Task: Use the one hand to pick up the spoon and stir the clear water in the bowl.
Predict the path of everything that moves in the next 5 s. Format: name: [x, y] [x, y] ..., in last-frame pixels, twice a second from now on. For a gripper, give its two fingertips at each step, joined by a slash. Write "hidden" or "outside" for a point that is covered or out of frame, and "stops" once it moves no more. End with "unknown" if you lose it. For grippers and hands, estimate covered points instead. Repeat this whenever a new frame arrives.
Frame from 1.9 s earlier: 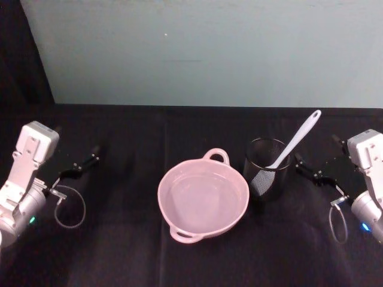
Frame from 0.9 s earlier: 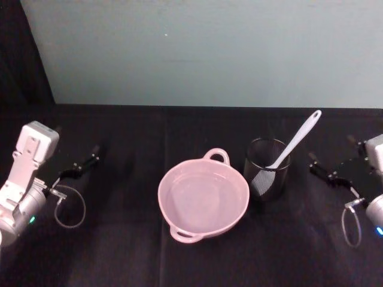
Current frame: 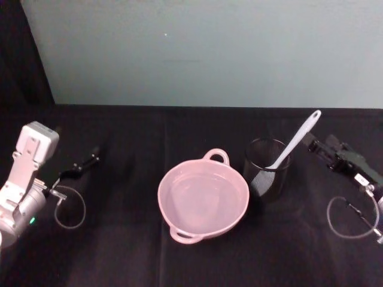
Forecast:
white silicone spatula spoon: [285, 153] [285, 153] [285, 153] [285, 153] [285, 153] [283, 153] [287, 146] [290, 105] [243, 99] [221, 125] [199, 151]
robot's right gripper: [305, 140]/[328, 140] [293, 126]/[311, 133] [288, 122]/[307, 129] [287, 121]/[305, 127] [291, 122]/[301, 126] [296, 125]/[299, 126] [300, 114]/[303, 114] [293, 73]/[297, 72] [237, 70]/[241, 67] [200, 105]/[203, 101] [192, 130]/[195, 125]

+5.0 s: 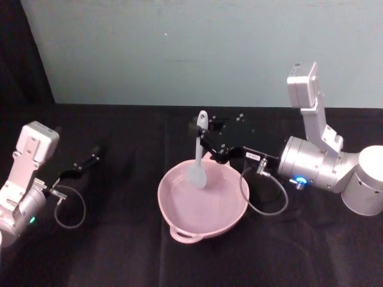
white silicone spatula spoon: [199, 151] [198, 157] [199, 160] [195, 159] [190, 158] [196, 153] [206, 149] [192, 159] [177, 170] [193, 152] [212, 154]
robot's right gripper: [192, 130]/[195, 125] [191, 136]/[194, 132] [191, 136]/[194, 132] [196, 157]/[199, 152] [174, 152]/[177, 147] [183, 131]/[186, 127] [212, 128]/[215, 123] [201, 150]/[204, 145] [169, 152]/[172, 147] [182, 130]/[185, 126] [202, 133]/[206, 129]

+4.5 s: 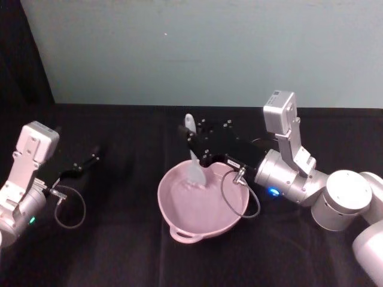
white silicone spatula spoon: [193, 152] [212, 154] [207, 152] [201, 151] [196, 150] [201, 160] [207, 170] [196, 160] [207, 153] [222, 155] [197, 171]
robot's right gripper: [182, 130]/[185, 126] [202, 133]/[206, 129] [196, 148]/[200, 144] [167, 152]/[170, 148] [185, 127]/[188, 123] [217, 125]/[221, 121] [199, 147]/[203, 143] [180, 142]/[183, 138] [205, 119]/[209, 116] [222, 129]/[226, 125] [185, 153]/[188, 148]

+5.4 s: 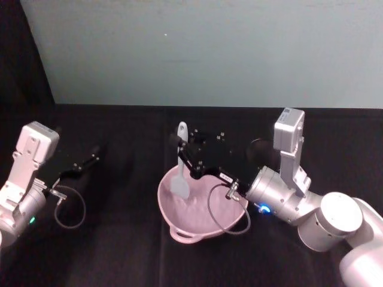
white silicone spatula spoon: [181, 162] [208, 146] [216, 160] [196, 172] [192, 160] [212, 148] [223, 143] [236, 126] [267, 116] [286, 116] [284, 130]
robot's right gripper: [172, 138]/[176, 134] [199, 121]/[203, 117] [216, 136]/[220, 132] [183, 155]/[187, 151] [181, 135]/[185, 131] [211, 123]/[215, 120] [216, 119]/[220, 116] [231, 97]/[235, 94] [276, 75]/[281, 73] [297, 82]/[301, 81] [295, 98]/[299, 98]

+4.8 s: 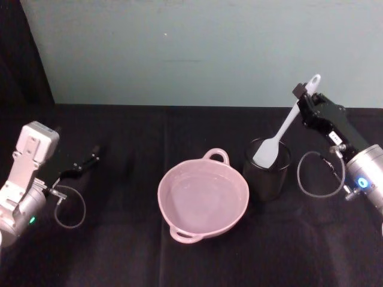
white silicone spatula spoon: [287, 123] [280, 142] [277, 149] [276, 151] [278, 150] [279, 150] [279, 151] [282, 153] [282, 153] [284, 155] [285, 155]
robot's right gripper: [297, 91]/[301, 91] [290, 110]/[293, 109] [284, 119]/[288, 119] [283, 121]/[286, 121] [279, 121]/[288, 120] [273, 120]/[293, 119] [271, 121]/[296, 120] [274, 123]/[301, 121] [276, 127]/[308, 118] [281, 137]/[317, 122] [285, 134]/[321, 119]

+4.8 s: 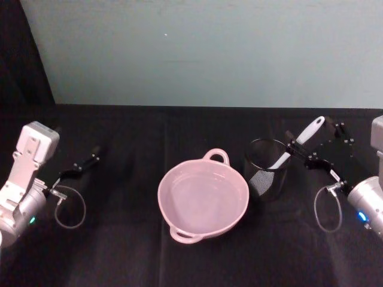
robot's right gripper: [287, 137]/[323, 122] [285, 134]/[321, 118] [301, 145]/[339, 129] [322, 151]/[363, 137] [333, 157]/[374, 147] stops

